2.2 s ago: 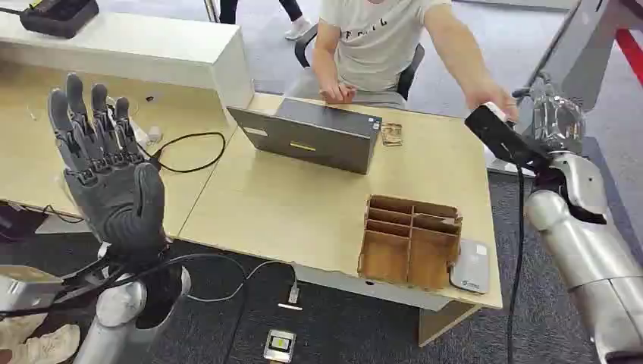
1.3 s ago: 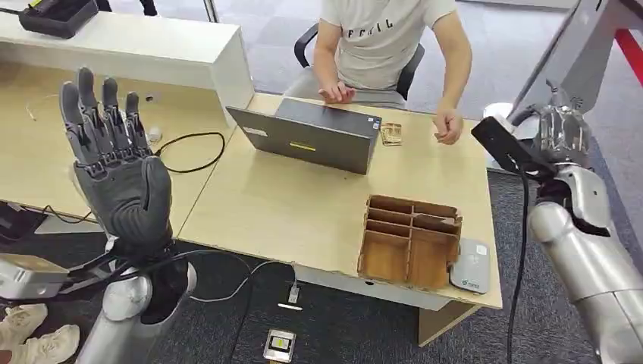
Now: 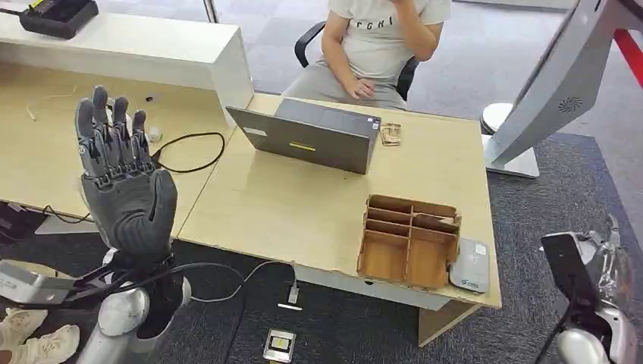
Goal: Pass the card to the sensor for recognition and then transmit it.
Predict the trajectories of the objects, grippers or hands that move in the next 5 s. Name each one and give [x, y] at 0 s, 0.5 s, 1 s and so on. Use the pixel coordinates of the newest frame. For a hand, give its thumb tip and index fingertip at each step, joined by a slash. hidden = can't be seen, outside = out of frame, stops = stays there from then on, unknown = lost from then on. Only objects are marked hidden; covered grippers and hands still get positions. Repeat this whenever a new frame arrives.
white card: [587, 247] [541, 266] [507, 274] [486, 272] [485, 267] [490, 258] [514, 223] [533, 168] [532, 122] [510, 121] [496, 120]
left robot hand: [162, 172]/[140, 113] [162, 173]/[138, 113] [160, 175]/[137, 115] [155, 175]/[130, 116] [147, 177]/[119, 117] [141, 178]/[111, 119] [143, 177]/[116, 116] [148, 173]/[124, 109] [154, 167]/[134, 103] stops
right robot hand: [592, 253]/[578, 238] [546, 271]/[530, 255] [513, 279]/[500, 264] [493, 277]/[480, 263] [491, 272]/[479, 258] [495, 263]/[483, 248] [518, 226]/[506, 210] [533, 171]/[521, 155] [532, 124]/[520, 110] [512, 124]/[499, 114] [500, 123]/[487, 114]
human hand on the left: [372, 84]/[373, 96] [376, 89]/[376, 100] [376, 92]/[376, 103] [376, 94]/[376, 105] [375, 94]/[375, 105] [375, 95]/[375, 106] [370, 89]/[369, 100] [356, 80]/[353, 90] [340, 88]/[333, 98] stops
human hand on the right: [394, 1]/[401, 0] [390, 1]/[397, 0] [389, 1]/[396, 0] [388, 1]/[395, 0] [391, 1]/[398, 0] [394, 1]/[400, 0] [398, 10]/[403, 12] [410, 44]/[412, 52] [432, 107]/[440, 115] [473, 105]/[494, 111] [467, 108]/[482, 113]

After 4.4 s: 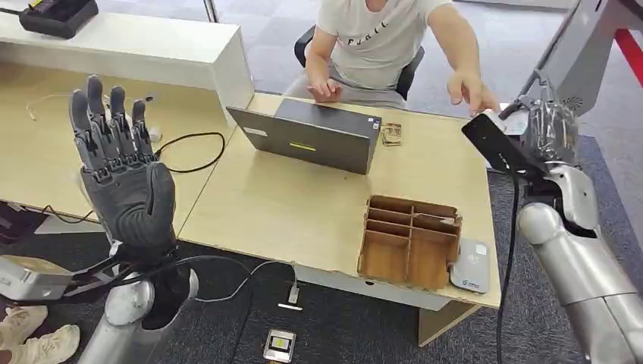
white card: [513, 121] [499, 120] [486, 119] [481, 118] [422, 110] [416, 107] [414, 111] [416, 119] stops
left robot hand: [158, 165]/[140, 102] [157, 166]/[138, 105] [157, 167]/[137, 109] [159, 170]/[138, 112] [161, 170]/[139, 112] [164, 172]/[144, 113] [163, 175]/[142, 117] [158, 179]/[135, 120] [156, 178]/[133, 119] stops
right robot hand: [514, 124]/[501, 114] [503, 123]/[490, 114] [493, 123]/[481, 113] [492, 125]/[483, 103] [491, 137]/[498, 90] [497, 183]/[513, 130] [488, 226]/[506, 167] [457, 250]/[469, 186] [429, 251]/[444, 186] [410, 246]/[427, 183] [396, 240]/[414, 176]
human hand on the left: [340, 88]/[333, 98] [340, 89]/[333, 98] [340, 90]/[333, 99] [340, 90]/[333, 100] [340, 90]/[333, 100] [339, 90]/[331, 100] [342, 85]/[335, 92] [353, 77]/[349, 83] [362, 75]/[360, 89] [361, 76]/[358, 90] [360, 81]/[357, 96]
human hand on the right: [474, 105]/[496, 111] [468, 107]/[484, 112] [463, 110]/[474, 114] [464, 110]/[472, 116] [424, 102]/[431, 107] [414, 92]/[423, 100] [406, 95]/[416, 106] [383, 89]/[387, 103] [350, 62]/[347, 78] [348, 65]/[343, 81] [346, 70]/[343, 86]

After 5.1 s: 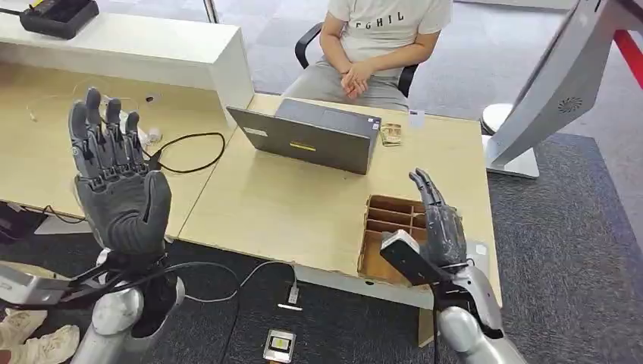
yellow card: hidden hidden hidden hidden hidden [434, 219] [434, 219] hidden hidden [441, 184] [445, 163]
right robot hand: [393, 238]/[411, 175] [400, 226]/[413, 168] [419, 222]/[434, 172] [434, 222]/[451, 178] [431, 224]/[444, 182] [422, 224]/[425, 196] [427, 222]/[422, 216] [434, 220]/[428, 215] [439, 210]/[431, 205] [446, 192]/[435, 188] [451, 173]/[438, 169]

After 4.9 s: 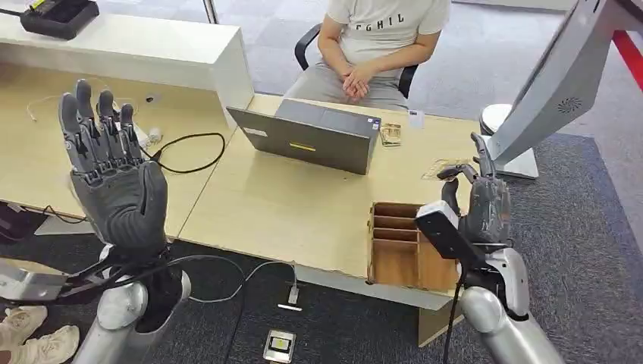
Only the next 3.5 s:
yellow card: [445, 169] [444, 138] [444, 120] [446, 123] [448, 125] [442, 123] [431, 119] [420, 114]
left robot hand: [150, 164]/[127, 106] [158, 159]/[139, 97] [168, 157]/[153, 93] [179, 157]/[167, 94] [184, 157]/[175, 95] [186, 161]/[176, 100] [187, 167]/[173, 109] [188, 173]/[171, 117]
right robot hand: [451, 180]/[438, 176] [451, 143]/[439, 140] [451, 121]/[440, 119] [453, 125]/[442, 123] [452, 132]/[444, 127] [453, 159]/[465, 147] [457, 199]/[500, 176] [460, 238]/[535, 206]
human hand on the left: [362, 84]/[359, 100] [359, 95]/[355, 105] [353, 102]/[349, 109] [347, 102]/[343, 110] [347, 102]/[343, 110] [349, 102]/[345, 109] stops
human hand on the right: [348, 72]/[345, 88] [375, 64]/[372, 76] [410, 71]/[414, 86] [433, 95]/[443, 113] [439, 100]/[446, 121] [438, 100]/[444, 120] [432, 102]/[438, 116] [427, 104]/[432, 112]

